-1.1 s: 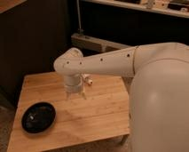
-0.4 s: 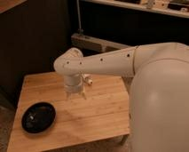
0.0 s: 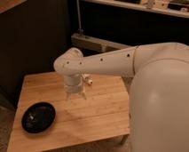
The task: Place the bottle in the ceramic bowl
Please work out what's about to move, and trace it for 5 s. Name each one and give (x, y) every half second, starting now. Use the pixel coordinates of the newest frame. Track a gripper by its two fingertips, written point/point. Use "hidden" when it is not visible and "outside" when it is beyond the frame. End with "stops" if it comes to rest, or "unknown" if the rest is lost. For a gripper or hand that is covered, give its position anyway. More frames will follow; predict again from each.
plastic bottle with white label: (84, 74) (84, 74) (84, 74) (84, 74) (84, 74) (84, 74) (84, 74) (84, 74) (84, 74) (83, 74) (79, 75)
robot's right gripper: (67, 99)/(85, 97) (67, 99)/(85, 97) (67, 99)/(85, 97) (70, 88)/(87, 84) (71, 73)/(85, 67) (72, 69)/(85, 64) (77, 68)/(90, 65) (78, 72)/(90, 69) (78, 76)/(90, 74) (78, 78)/(88, 76) (80, 79)/(82, 78)

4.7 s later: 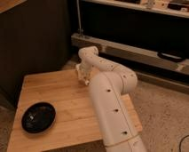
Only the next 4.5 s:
plastic bottle with white label: (82, 74) (76, 75) (69, 78) (63, 84) (62, 85) (50, 91) (33, 107) (22, 121) (26, 122) (35, 119)
robot's right gripper: (79, 79)/(86, 77) (79, 78)/(80, 78) (72, 83)/(73, 82) (66, 90)/(67, 89) (66, 90)/(67, 89) (58, 92)/(59, 91) (40, 109)/(41, 108) (28, 127)/(28, 125) (28, 131)/(35, 120) (37, 129)/(50, 113)

